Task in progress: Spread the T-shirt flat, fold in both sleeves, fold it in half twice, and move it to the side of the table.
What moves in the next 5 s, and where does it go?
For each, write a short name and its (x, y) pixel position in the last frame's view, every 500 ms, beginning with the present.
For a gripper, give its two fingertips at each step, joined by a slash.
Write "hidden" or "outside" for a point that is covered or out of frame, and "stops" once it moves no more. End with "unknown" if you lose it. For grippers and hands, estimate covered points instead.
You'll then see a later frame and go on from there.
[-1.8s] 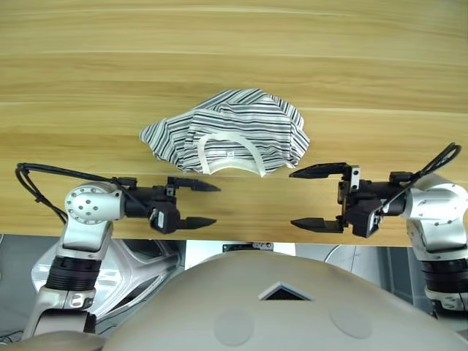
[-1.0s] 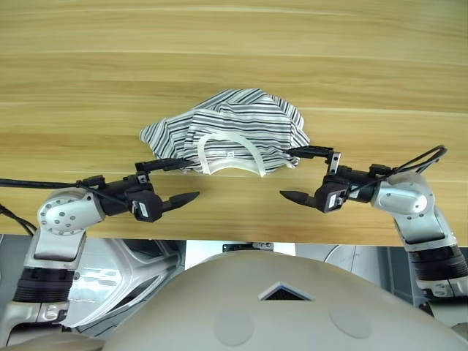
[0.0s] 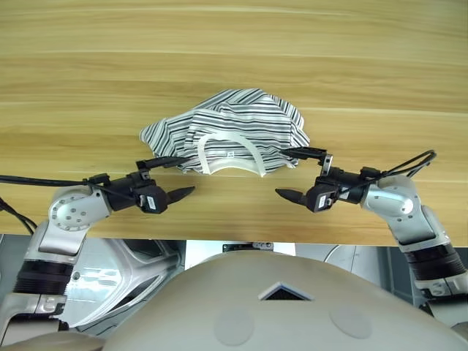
black and white striped T-shirt: (230, 134) (230, 134) (230, 134) (230, 134) (230, 133) (231, 129) (234, 107) (237, 65) (240, 22) (248, 14) (256, 6)
left gripper: (190, 159)/(195, 187) (188, 153)/(193, 181) (187, 145)/(193, 173) (186, 137)/(193, 167) (188, 142)/(192, 165) (187, 145)/(186, 156) (181, 140)/(178, 148) outside outside outside outside
right gripper: (279, 151)/(275, 190) (281, 150)/(276, 187) (280, 152)/(276, 180) (278, 155)/(277, 168) (278, 157)/(280, 163) (288, 143)/(289, 149) (302, 122)/(303, 128) outside outside outside outside

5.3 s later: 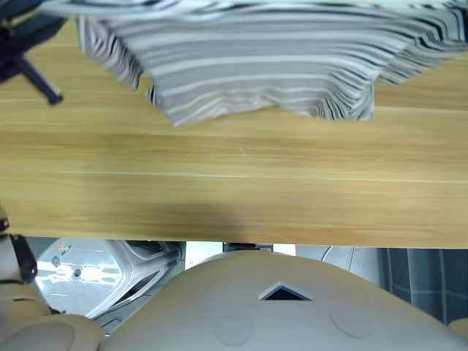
black and white striped T-shirt: (256, 51) (252, 64) (265, 30) (259, 24) (245, 18) (232, 11) (230, 63) (234, 123) (238, 139) (238, 139) (245, 147)
left gripper: (64, 6)/(69, 15) outside outside outside outside outside outside (204, 192)/(201, 201) (202, 214)/(196, 229) (176, 94)/(181, 135) (192, 104)/(195, 132)
right gripper: outside outside outside outside outside outside outside (315, 158)/(320, 165) (315, 190)/(320, 201) (378, 59)/(367, 91) (334, 91)/(328, 113)

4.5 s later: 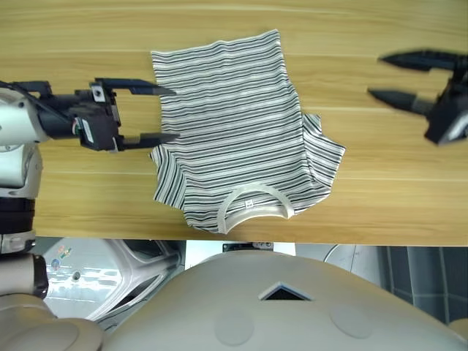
black and white striped T-shirt: (238, 139) (245, 147) (253, 155) (259, 161) stops
left gripper: (176, 94)/(181, 135) (192, 104)/(195, 132) (208, 115)/(209, 129) (220, 123)/(220, 126) (213, 119)/(213, 124) (184, 106)/(188, 120) (154, 93)/(163, 116) (140, 112)/(146, 142) (165, 170)/(157, 202) (167, 177)/(159, 201) (163, 180)/(158, 193)
right gripper: (378, 59)/(367, 91) (334, 91)/(328, 113) (291, 123)/(288, 135) (261, 135)/(262, 139) (283, 81)/(283, 85) (293, 72)/(292, 75) (303, 62)/(301, 65) (312, 54)/(309, 57) (311, 54)/(308, 57) (309, 60)/(306, 62) (307, 66)/(304, 69)

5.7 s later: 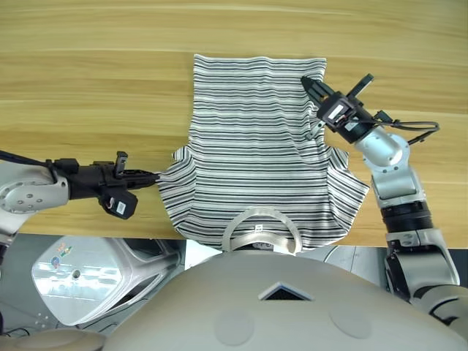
left gripper: (160, 175)/(158, 181) (175, 168)/(173, 174) (209, 176)/(207, 181) (229, 178)/(226, 184) (244, 143)/(240, 166) (235, 112)/(235, 152) (208, 98)/(215, 148) (186, 86)/(200, 145) (189, 89)/(200, 146) (192, 92)/(201, 148) (191, 93)/(201, 149)
right gripper: (303, 76)/(301, 79) (299, 81)/(297, 84) (296, 84)/(293, 87) (294, 85)/(291, 88) (331, 60)/(329, 62) (356, 77)/(355, 82) (354, 133)/(356, 144) (352, 179)/(357, 194) (342, 186)/(346, 196) (333, 191)/(337, 196) (327, 184)/(330, 190)

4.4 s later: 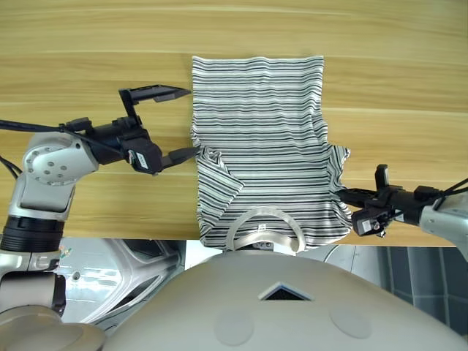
black and white striped T-shirt: (263, 154) (263, 154) (262, 153) (261, 153) (261, 152) (260, 152) (260, 152) (259, 152) (257, 150) (255, 141) (255, 134)
left gripper: (192, 91)/(201, 148) (191, 93)/(201, 149) (191, 94)/(201, 149) (191, 95)/(201, 150) (192, 96)/(202, 150) (193, 97)/(203, 151) (195, 99)/(203, 153) (203, 113)/(207, 164) (217, 138)/(213, 181) (216, 128)/(212, 170) (213, 119)/(210, 162)
right gripper: (334, 192)/(338, 197) (328, 185)/(331, 191) (321, 180)/(324, 186) (312, 182)/(315, 187) (302, 183)/(305, 188) (300, 174)/(305, 187) (299, 162)/(306, 186) (296, 152)/(305, 185) (290, 146)/(299, 182) (285, 138)/(292, 176) (291, 130)/(296, 169)

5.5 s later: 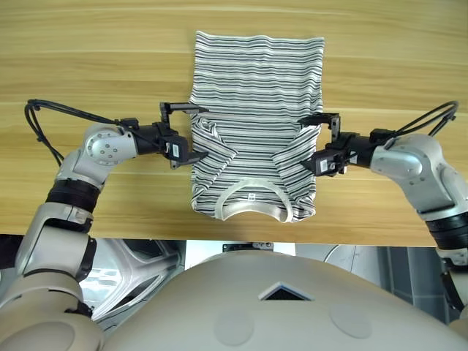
black and white striped T-shirt: (255, 127) (256, 126) (257, 126) (256, 127) (256, 128) (256, 128) (256, 128) (255, 128) (255, 133) (256, 143) (255, 145)
left gripper: (209, 110)/(208, 154) (189, 95)/(194, 145) (175, 91)/(184, 144) (189, 130)/(191, 177) (203, 170)/(198, 211) (210, 181)/(204, 213) (210, 191)/(205, 206) (207, 195)/(204, 199) (198, 191)/(195, 196) (179, 182)/(177, 189) (167, 173)/(164, 181)
right gripper: (297, 121)/(300, 162) (345, 89)/(333, 139) (377, 71)/(356, 127) (348, 112)/(340, 161) (319, 153)/(323, 195) (314, 172)/(320, 205) (315, 189)/(320, 203) (318, 191)/(322, 196) (324, 191)/(328, 196) (337, 193)/(341, 200) (346, 191)/(350, 199)

